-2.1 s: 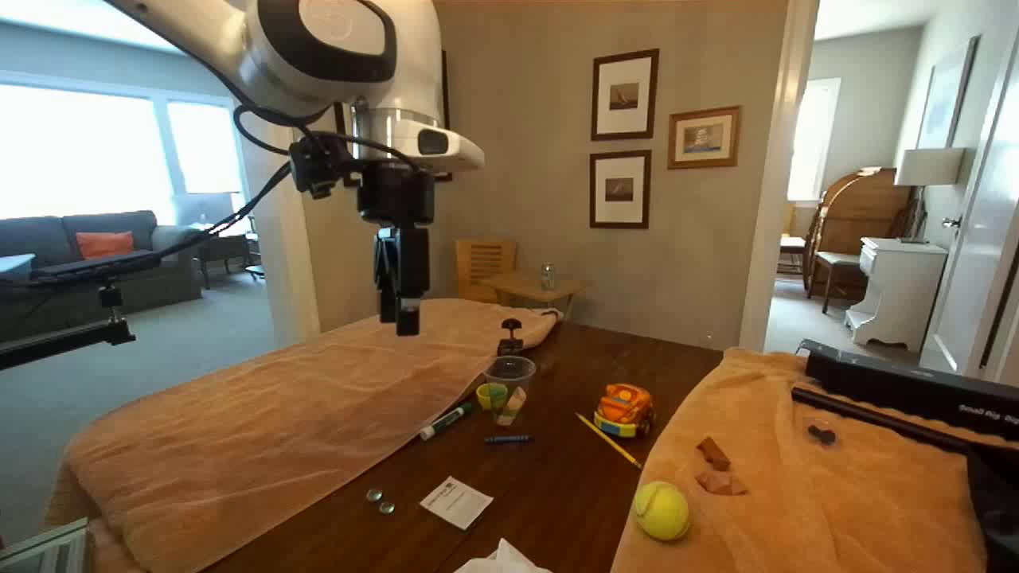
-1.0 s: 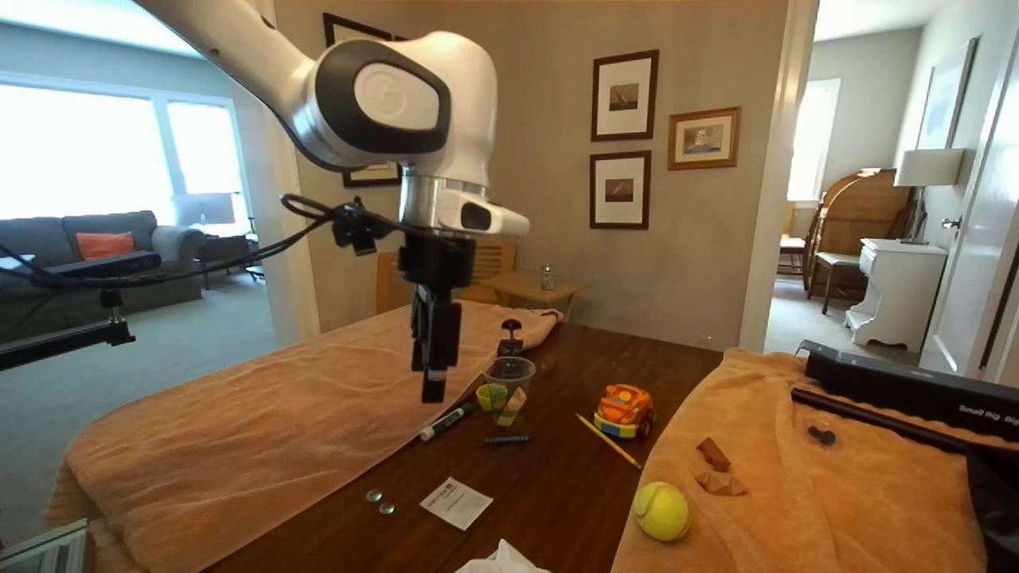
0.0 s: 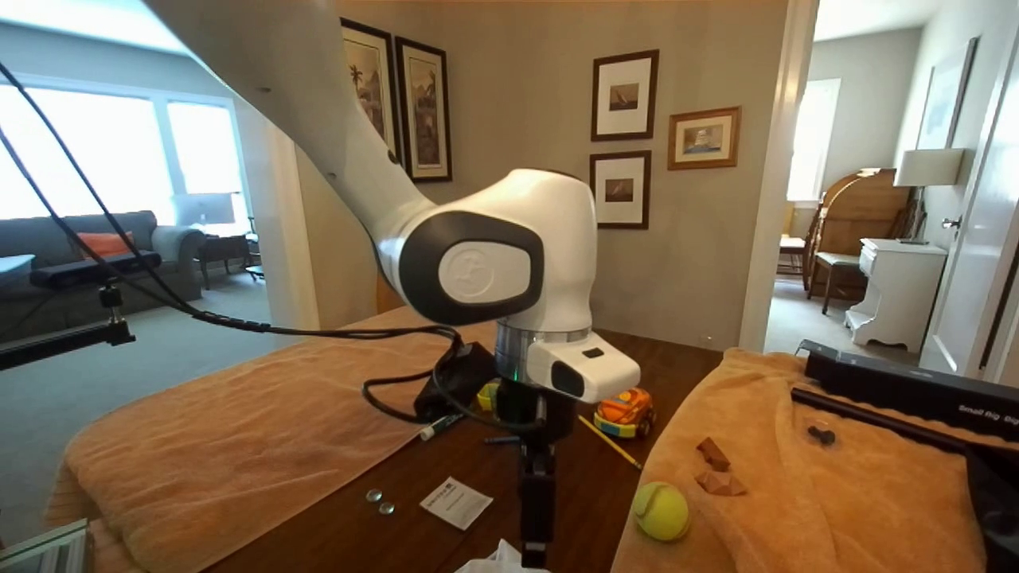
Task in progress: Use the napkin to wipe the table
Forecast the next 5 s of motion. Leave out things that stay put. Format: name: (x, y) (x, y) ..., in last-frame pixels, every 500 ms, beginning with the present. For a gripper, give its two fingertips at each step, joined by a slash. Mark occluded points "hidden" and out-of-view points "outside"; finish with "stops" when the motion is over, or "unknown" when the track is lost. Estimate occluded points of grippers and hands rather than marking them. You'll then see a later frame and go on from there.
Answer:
white paper napkin: (503, 567) (503, 567) (503, 567) (496, 568) (501, 565) (522, 518) (521, 441) (527, 439) (576, 455) (575, 456) (584, 450)
gripper: (536, 564)/(534, 503) outside/(538, 523) outside/(556, 567) outside outside (551, 483)/(551, 482) (524, 416)/(524, 416) (530, 423)/(529, 423) (579, 435)/(579, 435) (579, 441)/(578, 441) (588, 442)/(588, 442)

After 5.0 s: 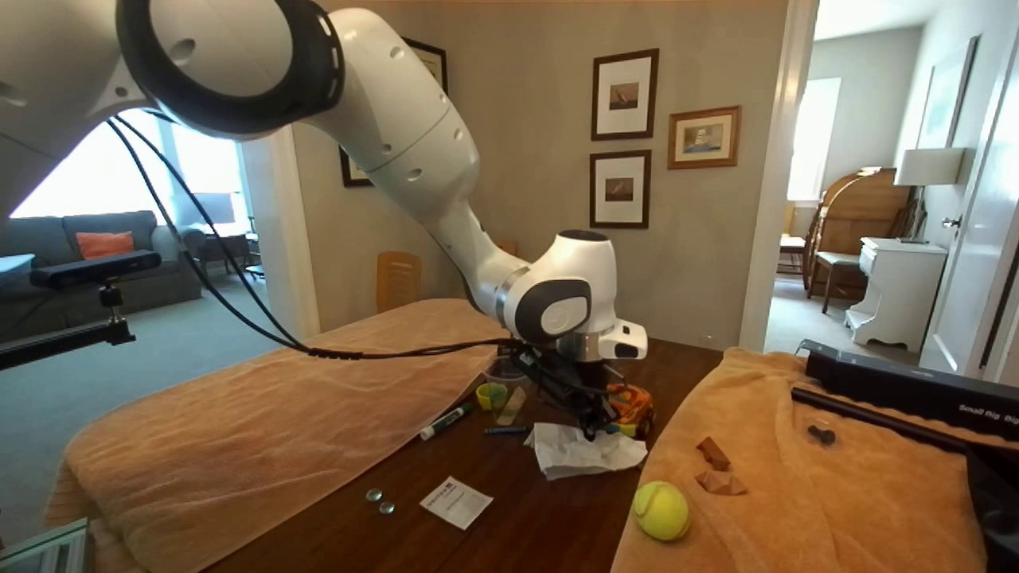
white paper napkin: (584, 450) (581, 450) (581, 453) (592, 463) (564, 446) (581, 465) (595, 481) (593, 485) (590, 488) (592, 482) (592, 468)
gripper: (588, 442)/(588, 442) (569, 428)/(569, 428) (584, 446)/(583, 446) (599, 455)/(598, 455) (559, 434)/(558, 434) (570, 452)/(570, 452) (596, 465)/(595, 465) (569, 437)/(569, 437) (570, 457)/(570, 457) (610, 481)/(610, 481) (588, 452)/(588, 451)

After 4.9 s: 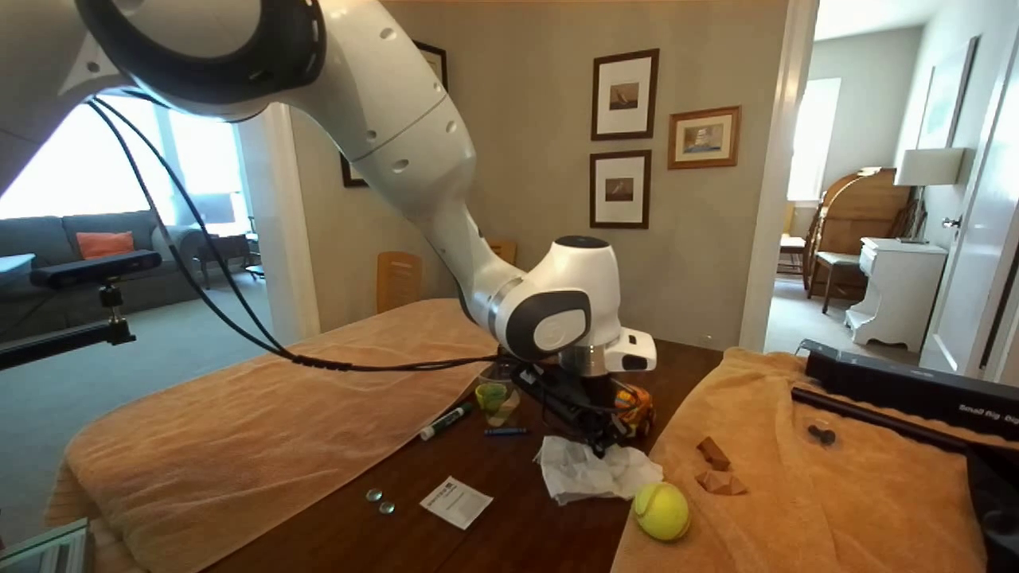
white paper napkin: (596, 470) (582, 466) (568, 462) (541, 485) (519, 507) (516, 508) (502, 498) (454, 463) (451, 461) (440, 468) (427, 476)
gripper: (598, 460)/(598, 460) (574, 443)/(574, 443) (567, 450)/(567, 449) (538, 469)/(538, 469) (512, 492)/(512, 492) (509, 492)/(509, 492) (503, 487)/(502, 487) (453, 450)/(453, 450) (452, 450)/(451, 449) (446, 459)/(426, 451) (444, 434)/(406, 418)

